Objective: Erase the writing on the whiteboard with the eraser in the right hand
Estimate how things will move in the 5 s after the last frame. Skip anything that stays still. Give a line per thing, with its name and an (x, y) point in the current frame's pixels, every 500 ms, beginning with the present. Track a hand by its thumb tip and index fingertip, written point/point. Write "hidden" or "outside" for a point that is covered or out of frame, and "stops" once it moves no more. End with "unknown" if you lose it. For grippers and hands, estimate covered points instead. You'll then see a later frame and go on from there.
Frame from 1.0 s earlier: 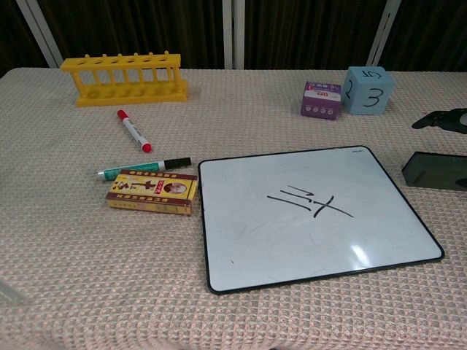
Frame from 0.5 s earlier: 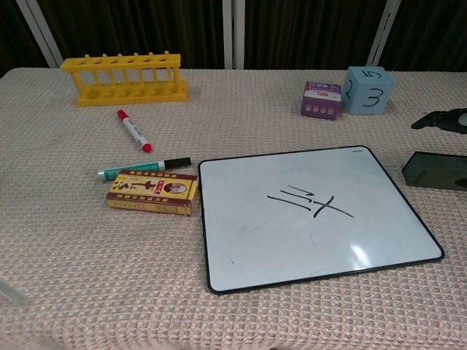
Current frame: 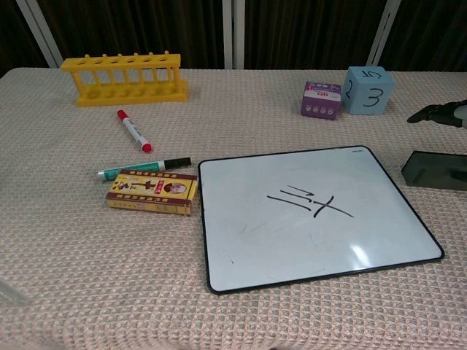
black whiteboard eraser: (441, 171) (440, 158) (435, 153) (434, 152) (434, 152) (434, 151) (426, 144) (403, 157) (376, 216) (341, 211) (294, 190)
right robot hand: (452, 174)/(409, 121) (440, 155)/(401, 106) (453, 156)/(413, 105) (440, 165)/(402, 117) (436, 167)/(401, 117) (433, 165)/(409, 131) (423, 158)/(403, 127) (403, 174)/(376, 140) (384, 234)/(342, 201) (346, 228)/(309, 196) (297, 206)/(264, 175)

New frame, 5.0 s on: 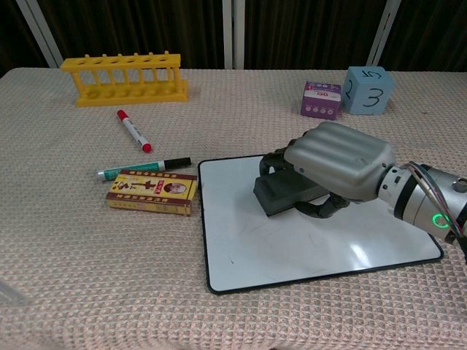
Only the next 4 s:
black whiteboard eraser: (294, 190) (284, 168) (311, 178) (333, 196) (301, 197) (288, 172) (318, 122) (436, 127) (438, 151)
right robot hand: (297, 206)/(264, 175) (286, 185)/(256, 155) (313, 195)/(283, 165) (338, 213)/(304, 182) (304, 214)/(271, 184) (290, 190)/(258, 158) (317, 141)/(287, 105) (434, 144)/(412, 109) (450, 176)/(409, 112)

